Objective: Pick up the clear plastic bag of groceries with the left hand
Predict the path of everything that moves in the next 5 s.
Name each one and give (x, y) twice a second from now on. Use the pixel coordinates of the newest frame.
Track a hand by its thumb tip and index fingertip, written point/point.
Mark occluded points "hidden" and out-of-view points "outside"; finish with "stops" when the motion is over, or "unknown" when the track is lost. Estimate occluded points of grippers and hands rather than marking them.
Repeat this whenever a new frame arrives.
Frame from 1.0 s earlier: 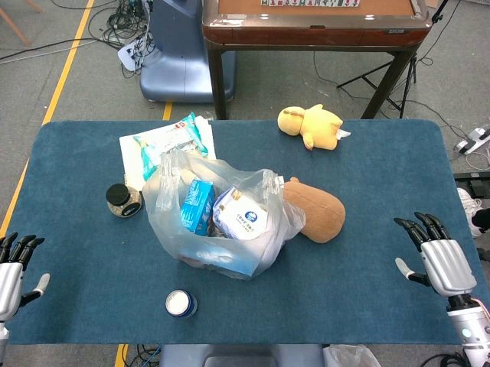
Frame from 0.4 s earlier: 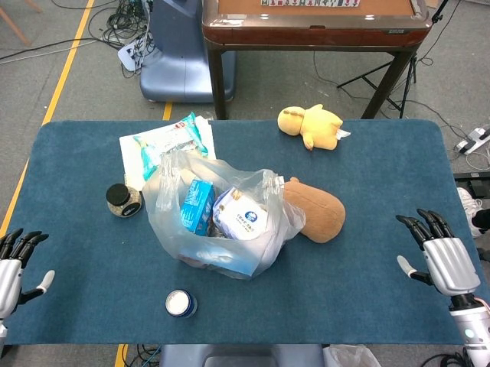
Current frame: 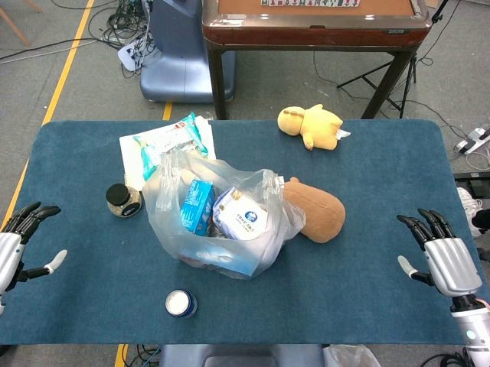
clear plastic bag of groceries: (222, 216) (222, 216) (222, 216) (224, 216) (230, 218) (232, 220) (234, 222) stops
left robot hand: (65, 251)/(60, 209) (91, 228)/(106, 186) (135, 230)/(157, 192) (162, 235)/(190, 199) (191, 239)/(220, 207) (217, 233)/(244, 210) (238, 221)/(265, 208) (253, 205)/(281, 203) (258, 193)/(293, 200) (265, 203)/(303, 206) (267, 234)/(289, 222)
right robot hand: (400, 257)/(397, 216) (400, 258)/(398, 217) (401, 258)/(400, 217) (402, 259)/(400, 219) (404, 260)/(403, 220) (406, 261)/(405, 221) (407, 262)/(406, 222) (408, 262)/(407, 222) stops

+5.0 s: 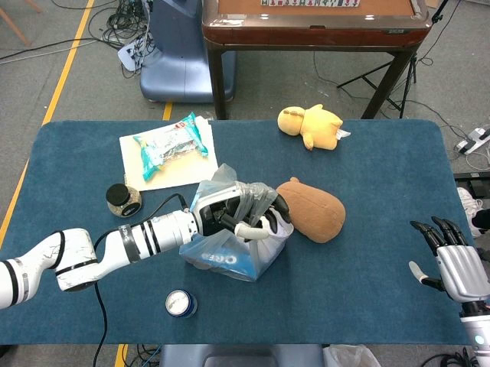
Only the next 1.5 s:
clear plastic bag of groceries: (236, 226) (230, 222) (230, 214) (204, 188)
left robot hand: (267, 234)/(289, 222) (255, 205)/(261, 203) (228, 174)/(235, 179) (186, 142)/(192, 149)

